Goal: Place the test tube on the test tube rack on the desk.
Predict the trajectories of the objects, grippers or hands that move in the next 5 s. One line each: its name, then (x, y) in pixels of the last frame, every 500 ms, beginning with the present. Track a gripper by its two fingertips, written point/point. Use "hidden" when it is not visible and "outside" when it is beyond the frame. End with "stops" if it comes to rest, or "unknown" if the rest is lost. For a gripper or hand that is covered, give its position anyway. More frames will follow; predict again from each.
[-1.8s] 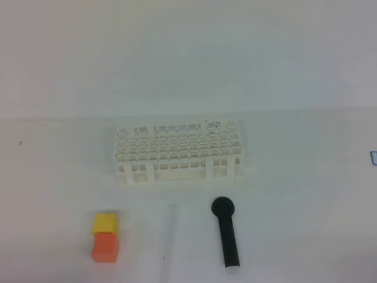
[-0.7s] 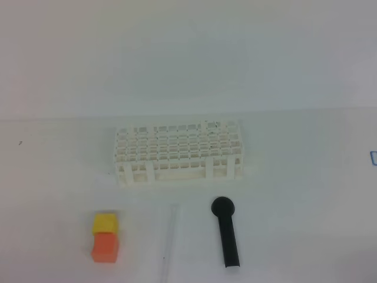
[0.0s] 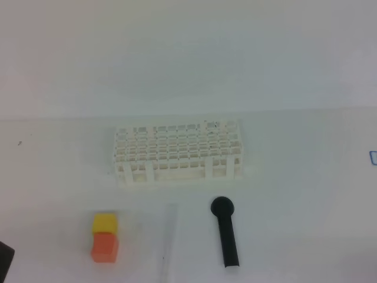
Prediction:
left gripper: (12, 251)/(3, 244) (22, 223)/(10, 210) (7, 203)/(1, 189) (21, 241)/(19, 226) (53, 262)/(53, 248) (99, 261)/(102, 249) (124, 259)/(129, 254) (139, 255)/(145, 254) (147, 247)/(163, 248) (149, 252)/(170, 253) (149, 261)/(173, 261)

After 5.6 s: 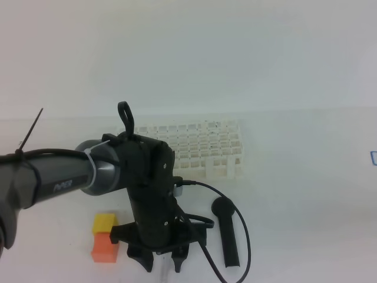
clear glass test tube: (169, 246) (167, 246) (167, 242) (181, 219) (195, 196) (223, 208) (238, 217) (205, 222) (223, 269) (234, 246) (232, 228)
left gripper: (149, 271)/(178, 271) (156, 272)/(169, 272) (157, 267)/(170, 268) (178, 250)/(181, 246) (199, 233)/(192, 224) (230, 249)/(216, 235) (242, 254)/(227, 238) (219, 258)/(205, 243) (230, 278)/(217, 275) (240, 272)/(227, 258) (239, 260)/(226, 244)
right gripper: outside outside outside outside outside (362, 251)/(366, 241) (361, 254)/(364, 244) (345, 260)/(348, 250) (303, 258)/(307, 242) (263, 253)/(272, 214) (244, 239)/(253, 199)

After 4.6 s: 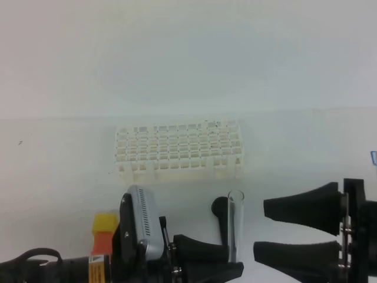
clear glass test tube: (236, 237) (231, 226) (227, 214) (223, 205) (223, 205) (223, 205) (224, 207) (226, 211) (226, 212) (226, 208) (226, 203)
left gripper: (242, 269)/(229, 252) (239, 258)/(225, 242) (236, 247)/(222, 233) (233, 238)/(220, 225) (233, 238)/(220, 225) (233, 238)/(220, 225) (234, 239)/(220, 226) (235, 244)/(222, 230) (236, 245)/(223, 232) (236, 242)/(223, 228) (236, 237)/(222, 225)
right gripper: (256, 252)/(266, 208) (241, 236)/(250, 196) (226, 220)/(235, 184) (213, 207)/(222, 175) (210, 209)/(219, 176) (210, 208)/(219, 176) (211, 206)/(219, 174) (211, 205)/(219, 177) (213, 195)/(219, 179) (213, 190)/(219, 174) (213, 182)/(220, 167)

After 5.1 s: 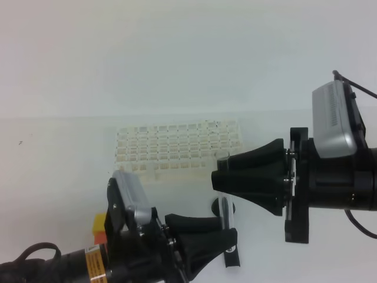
clear glass test tube: (226, 202) (222, 205) (218, 190) (221, 159) (231, 129) (233, 123) (233, 123) (234, 123) (233, 124) (229, 127) (222, 134)
left gripper: (236, 236)/(222, 224) (239, 242)/(216, 219) (246, 268)/(220, 236) (235, 265)/(219, 241) (215, 242)/(209, 233) (211, 237)/(207, 231) (211, 237)/(207, 232) (187, 208)/(182, 202) (129, 189)/(122, 182) (77, 251)/(69, 243) (72, 281)/(63, 275)
right gripper: (213, 180)/(220, 165) (212, 186)/(217, 171) (207, 172)/(212, 155) (210, 139)/(216, 123) (218, 110)/(227, 95) (220, 104)/(229, 89) (220, 104)/(229, 89) (220, 104)/(229, 89) (219, 105)/(228, 90) (216, 109)/(224, 93) (211, 116)/(218, 99)

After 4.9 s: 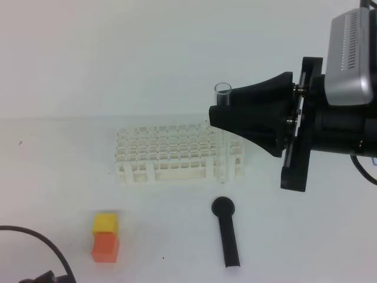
clear glass test tube: (222, 133) (221, 136) (219, 140) (217, 143) (217, 144) (217, 145) (226, 132) (248, 114) (266, 114) (271, 115) (212, 104)
left gripper: (72, 282)/(64, 277) (71, 277)/(62, 268) (56, 278)/(47, 272) (52, 282)/(45, 281) outside outside outside outside outside outside outside
right gripper: (211, 116)/(219, 99) (210, 117)/(218, 100) (209, 119)/(216, 102) (208, 121)/(215, 104) (207, 122)/(215, 105) (207, 122)/(214, 105) (214, 112)/(222, 96) (234, 96)/(244, 83) (248, 99)/(259, 86) (257, 95)/(268, 85) (196, 78)/(209, 72)

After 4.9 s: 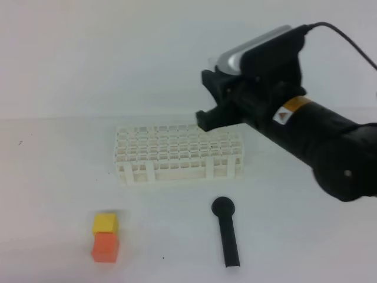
clear glass test tube: (219, 104) (167, 107) (135, 115) (127, 129) (119, 144) (117, 150) (117, 152) stops
right gripper: (204, 78)/(217, 71) (149, 81)/(161, 75) (117, 90)/(130, 86) (113, 109)/(125, 103) (109, 127)/(121, 121) (107, 131)/(122, 123) (106, 128)/(125, 115) (109, 124)/(133, 108) (176, 109)/(202, 94) (242, 95)/(271, 81) (302, 106)/(333, 105)

